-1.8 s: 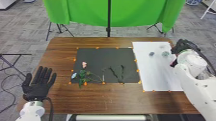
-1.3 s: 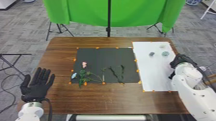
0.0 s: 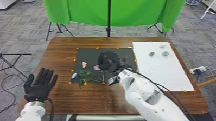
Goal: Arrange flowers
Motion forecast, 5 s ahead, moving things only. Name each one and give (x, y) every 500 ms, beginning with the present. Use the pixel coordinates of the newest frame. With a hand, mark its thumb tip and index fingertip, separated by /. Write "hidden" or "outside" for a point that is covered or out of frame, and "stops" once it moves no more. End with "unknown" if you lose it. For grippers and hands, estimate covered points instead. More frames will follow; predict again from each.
large pink lily flower: (99, 68) (84, 70) (85, 72) (87, 73) (88, 74) stops
left robot hand: (31, 75)/(43, 68) (33, 73)/(44, 67) (33, 71)/(44, 65) (32, 71)/(43, 64) (30, 71)/(42, 65) (29, 73)/(40, 66) (29, 74)/(40, 67) (31, 74)/(42, 68) (32, 74)/(43, 68) stops
right robot hand: (101, 69)/(99, 66) (85, 70)/(83, 67) (87, 72)/(84, 69) (88, 75)/(87, 71) (88, 77)/(87, 70) (92, 75)/(90, 65) (111, 56)/(111, 48) (138, 54)/(141, 47) (147, 55)/(149, 51) (139, 60)/(139, 56) (112, 67)/(110, 64)

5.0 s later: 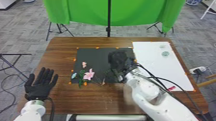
round teal flower: (165, 54) (165, 54) (165, 54) (165, 54) (165, 54) hidden hidden hidden hidden hidden (117, 62)
left robot hand: (32, 74)/(44, 68) (34, 74)/(45, 68) (35, 74)/(46, 68) (36, 74)/(47, 68) (36, 74)/(47, 67) (35, 73)/(47, 67) (34, 73)/(46, 67) (35, 73)/(46, 67) (36, 74)/(48, 68) stops
right robot hand: (112, 67)/(110, 64) (106, 71)/(103, 68) (98, 75)/(95, 70) (94, 76)/(92, 72) (105, 71)/(104, 66) (130, 57)/(131, 50) (151, 50)/(153, 43) (160, 53)/(161, 48) (158, 56)/(157, 53) (134, 59)/(132, 55) (118, 64)/(115, 59)

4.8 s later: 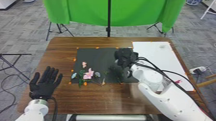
round teal flower: (118, 62) (116, 63) (118, 66) (118, 69) stops
left robot hand: (37, 73)/(49, 67) (37, 73)/(48, 67) (36, 74)/(47, 68) (35, 75)/(47, 68) (37, 75)/(49, 68) (40, 74)/(51, 67) (40, 72)/(51, 65) (40, 71)/(52, 65) (40, 71)/(52, 65) (41, 71)/(52, 65) (42, 71)/(53, 65)
right robot hand: (118, 63)/(116, 58) (117, 65)/(114, 59) (118, 66)/(115, 59) (122, 61)/(120, 52) (140, 49)/(141, 41) (158, 46)/(160, 39) (161, 50)/(162, 45) (160, 51)/(160, 46) (160, 46)/(161, 41) (162, 48)/(164, 43) (162, 53)/(164, 48)

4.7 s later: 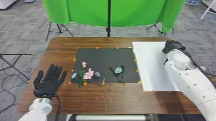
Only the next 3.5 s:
small whitish flower: hidden hidden (156, 53) (143, 49) (129, 64) (130, 69) (131, 71) (131, 71)
left robot hand: (41, 71)/(52, 65) (43, 72)/(54, 65) (43, 72)/(54, 66) (40, 72)/(51, 66) (40, 71)/(51, 65) (38, 72)/(50, 65) (37, 72)/(47, 65) (35, 71)/(46, 64)
right robot hand: (163, 51)/(166, 46) (161, 54)/(162, 50) (157, 54)/(157, 51) (146, 51)/(146, 47) (130, 67)/(130, 62) (131, 71)/(131, 66) (134, 73)/(132, 66) (138, 63)/(138, 56)

